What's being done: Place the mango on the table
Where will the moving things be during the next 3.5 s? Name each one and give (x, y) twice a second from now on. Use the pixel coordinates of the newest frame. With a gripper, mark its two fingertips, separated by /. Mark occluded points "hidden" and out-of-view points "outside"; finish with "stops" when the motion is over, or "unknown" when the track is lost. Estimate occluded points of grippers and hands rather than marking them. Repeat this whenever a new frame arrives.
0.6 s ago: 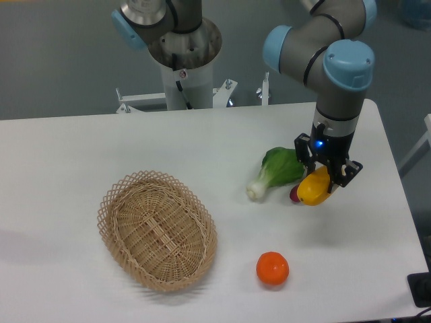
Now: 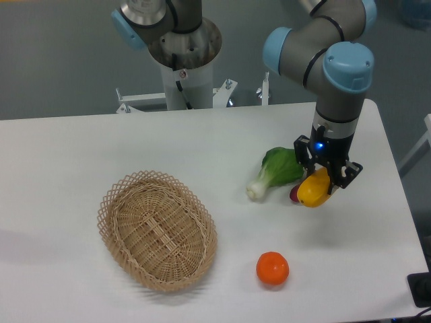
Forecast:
yellow mango: (315, 188) (315, 209) (315, 229) (308, 242) (302, 238) (304, 239) stops
gripper: (328, 190)/(311, 180) (325, 197)/(308, 187) (329, 230)/(312, 221) (321, 246)/(305, 236) (314, 239)/(300, 228) (322, 242)/(295, 224) (338, 247)/(304, 227) (350, 224)/(313, 203)

